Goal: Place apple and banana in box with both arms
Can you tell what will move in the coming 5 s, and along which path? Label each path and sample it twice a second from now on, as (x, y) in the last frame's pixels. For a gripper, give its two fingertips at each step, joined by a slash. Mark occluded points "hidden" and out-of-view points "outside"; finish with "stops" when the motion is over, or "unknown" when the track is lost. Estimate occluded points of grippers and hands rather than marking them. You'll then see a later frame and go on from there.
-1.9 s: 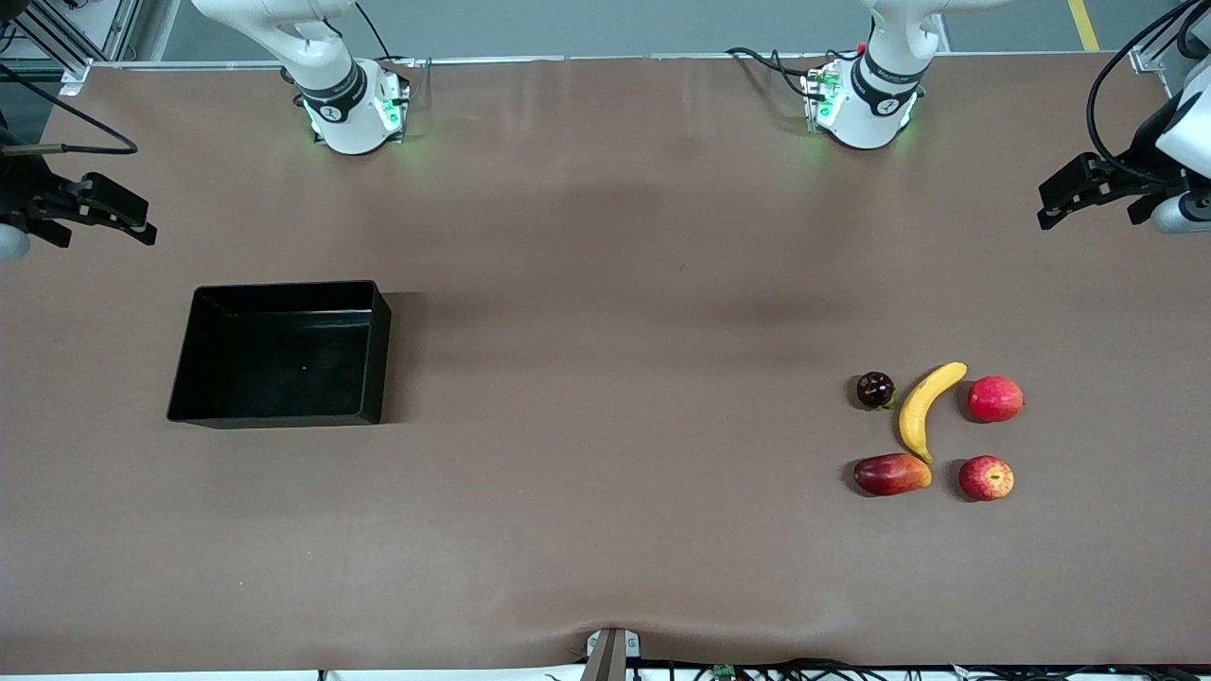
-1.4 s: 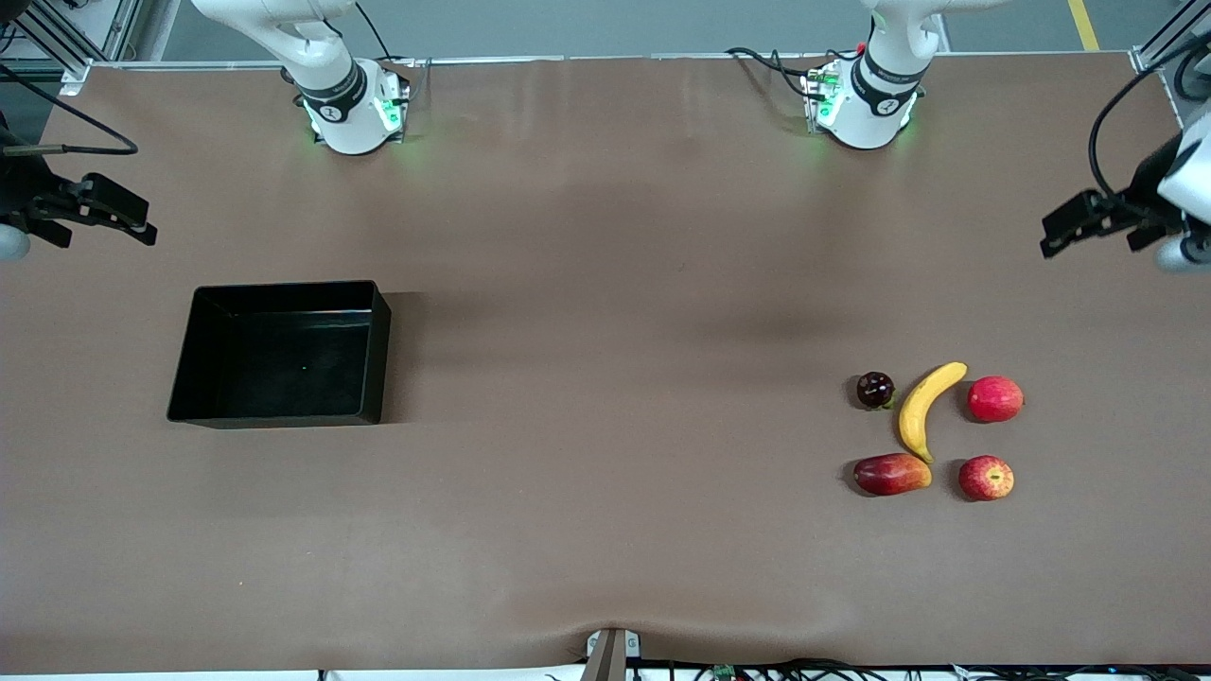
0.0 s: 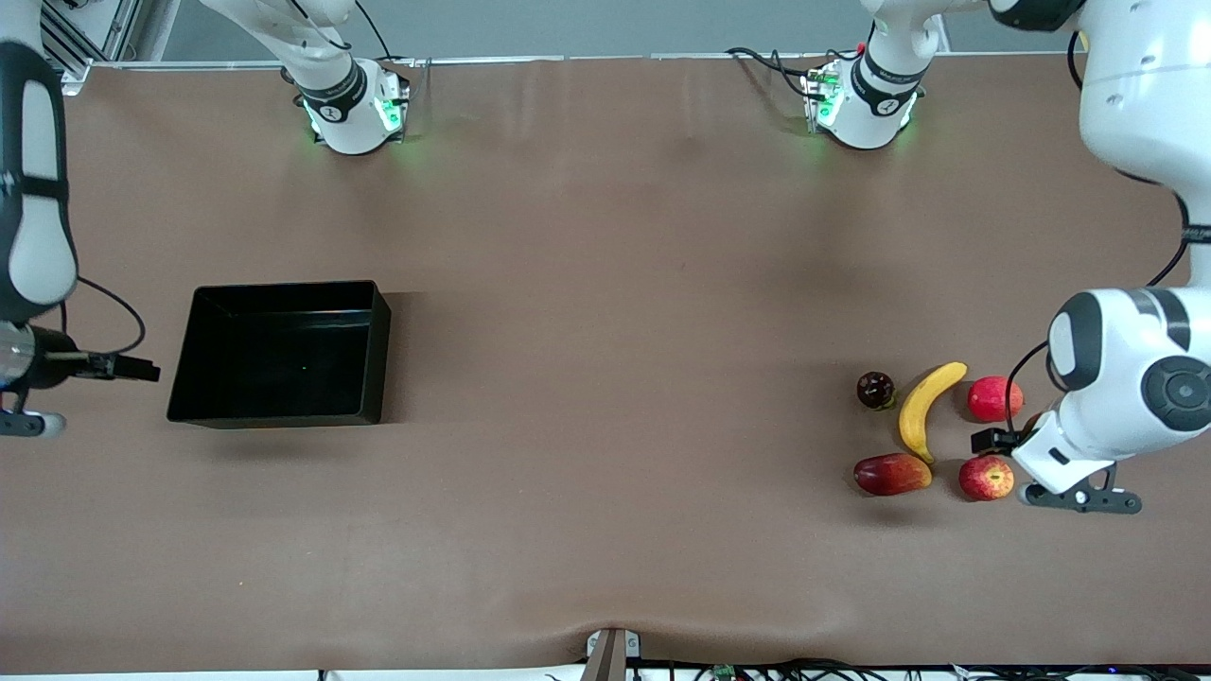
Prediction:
black box: (282, 354) (282, 354) (280, 354) (315, 356) (411, 355) (549, 351) (606, 337) (623, 329) stops
red-yellow apple: (986, 479) (986, 479) (986, 479) (986, 482) (989, 480) (992, 472) (974, 465) (947, 455) (875, 424) (782, 381) (689, 339)
robot's left gripper: (983, 453)/(1046, 458) (973, 475)/(1031, 479) (957, 477)/(1012, 479) (962, 477)/(1001, 481) (981, 483)/(1025, 489) (972, 468)/(1018, 472) (957, 460)/(1004, 462) (925, 453)/(972, 452) (858, 441)/(903, 436) (736, 398)/(779, 389) (658, 337)/(697, 333)
robot's right gripper: (93, 370)/(152, 374) (140, 380)/(184, 379) (177, 371)/(183, 371) (196, 369)/(199, 369) (309, 381)/(312, 381) (443, 364)/(446, 364) (516, 348)/(519, 347) (513, 355)/(542, 355) (392, 380)/(451, 386) (151, 363)/(221, 363) (56, 280)/(130, 281)

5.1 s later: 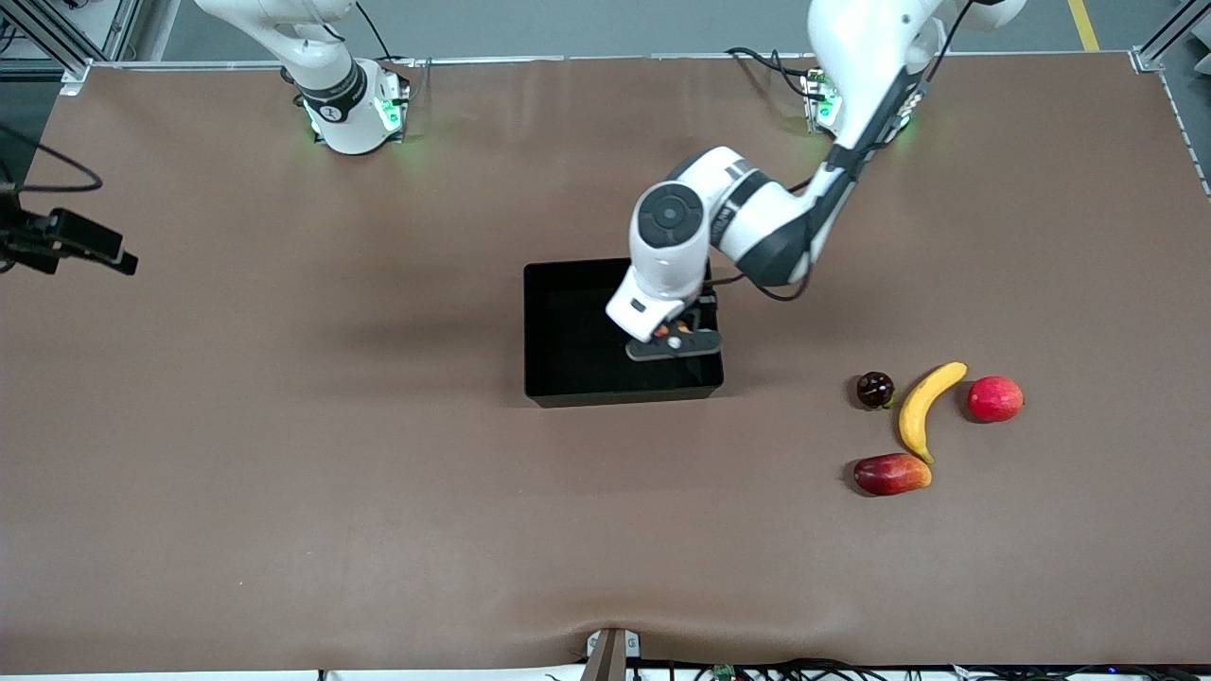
red-yellow apple: (668, 329) (656, 305) (654, 297) stops
robot's left gripper: (645, 328)/(684, 325) (633, 307)/(669, 306) (634, 296)/(668, 295) (622, 309)/(673, 308) (716, 354)/(778, 352) (879, 351)/(952, 345) (968, 344)/(1044, 336) (968, 369)/(1035, 380) (934, 376)/(984, 407) (917, 384)/(960, 418) (915, 386)/(948, 409)
robot's right gripper: (58, 266)/(132, 267) (79, 260)/(155, 259) stops

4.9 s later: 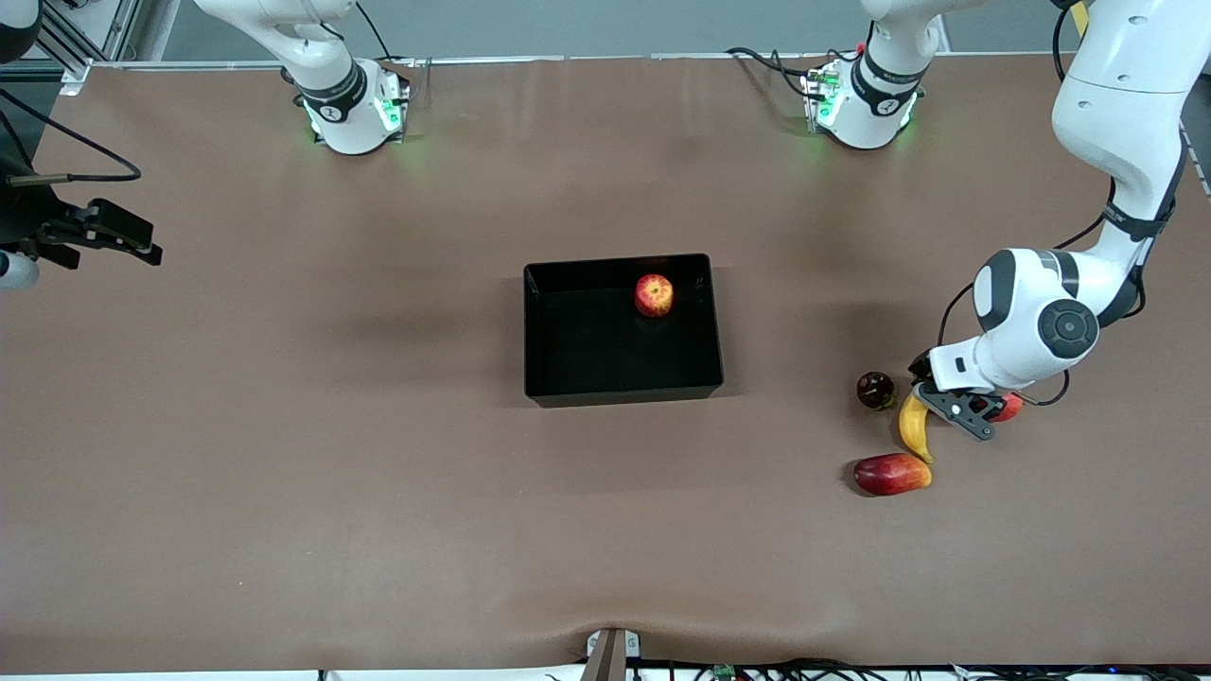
yellow banana: (923, 407) (923, 410) (935, 399) (825, 373) (714, 347) (619, 326) (589, 327) (587, 334) stops
robot's left gripper: (916, 383)/(955, 411) (913, 393)/(930, 405) (926, 375)/(945, 388) (821, 340)/(842, 350) (677, 307)/(699, 313) (592, 310)/(612, 314) (568, 313)/(587, 317) (564, 323)/(582, 327) (572, 334)/(600, 343) (624, 370)/(680, 377) (775, 370)/(849, 368)

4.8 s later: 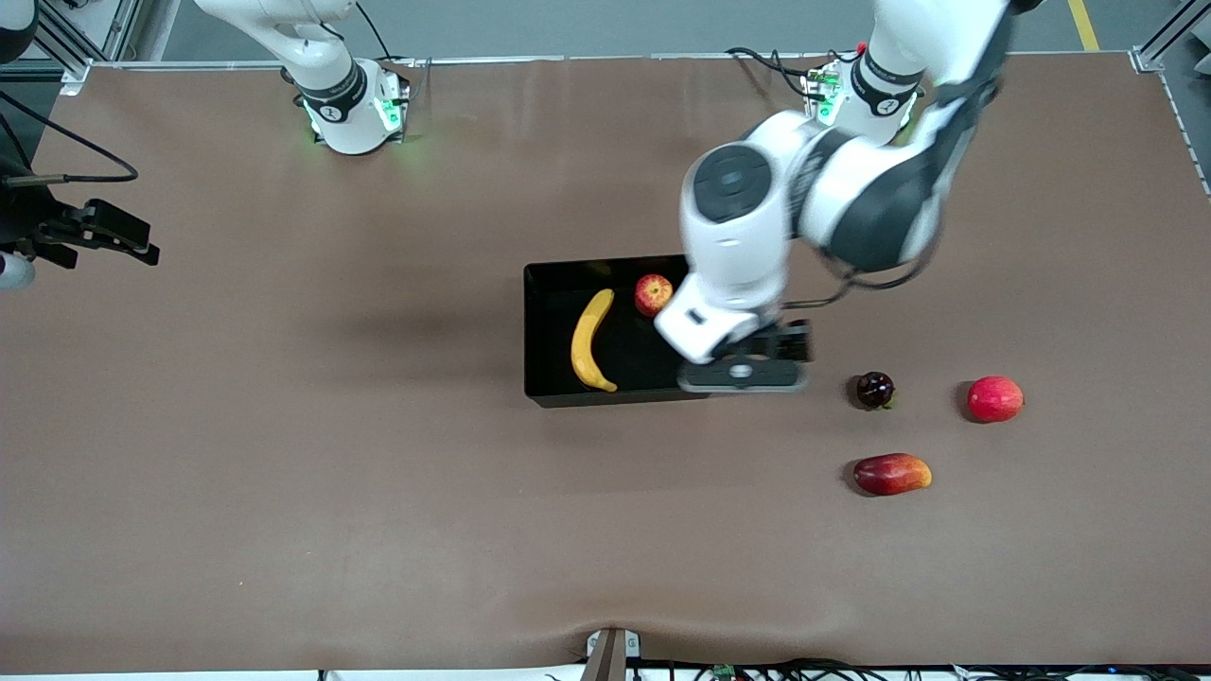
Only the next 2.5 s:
robot's left gripper: (715, 370)/(783, 370) (872, 359)/(955, 350) (986, 333)/(1070, 321) (1025, 283)/(1109, 274) (1032, 245)/(1113, 238) (1034, 227)/(1116, 222)

